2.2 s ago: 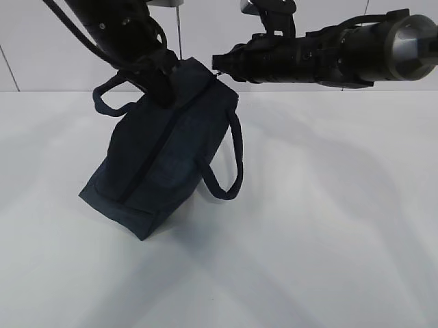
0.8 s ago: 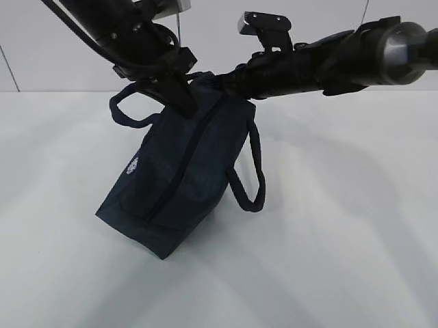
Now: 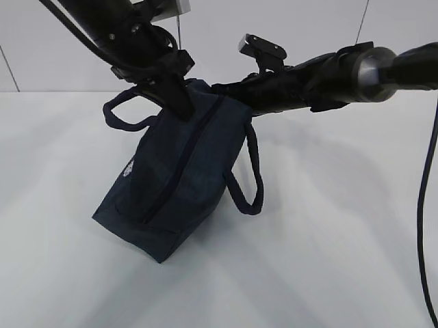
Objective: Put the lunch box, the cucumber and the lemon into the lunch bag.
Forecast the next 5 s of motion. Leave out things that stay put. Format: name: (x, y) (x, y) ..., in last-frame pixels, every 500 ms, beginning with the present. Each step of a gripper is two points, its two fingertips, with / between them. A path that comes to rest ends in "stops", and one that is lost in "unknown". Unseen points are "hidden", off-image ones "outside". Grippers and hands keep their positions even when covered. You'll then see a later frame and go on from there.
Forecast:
dark blue lunch bag: (177, 169) (177, 170) (175, 171) (172, 172) (166, 171) stops
robot's left gripper: (190, 115)/(190, 115) (191, 115)/(191, 115) (191, 115)/(191, 115) (179, 119)/(179, 119) (166, 122)/(169, 123) (159, 120)/(169, 123) stops
robot's right gripper: (225, 105)/(225, 105) (229, 104)/(229, 104) (225, 105)/(225, 105) (221, 97)/(227, 98) (216, 59)/(223, 58) (218, 54)/(223, 48) (237, 41)/(240, 33) (255, 71)/(257, 62) (273, 72)/(275, 63) (277, 72)/(283, 64) (318, 115)/(325, 108)

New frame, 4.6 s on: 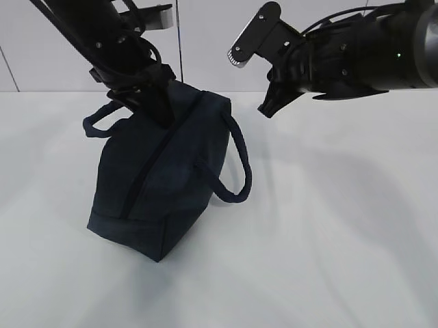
robot's left gripper: (158, 121)/(170, 123) (159, 121)/(170, 123) (145, 111)/(159, 113) (118, 84)/(137, 87) (68, 62)/(89, 68) outside/(14, 40) outside outside stops
robot's right gripper: (281, 78)/(287, 70) (319, 120)/(327, 114) (320, 130)/(330, 126) (313, 136)/(323, 132) (318, 114)/(328, 110) (360, 107)/(373, 102) outside outside outside outside outside

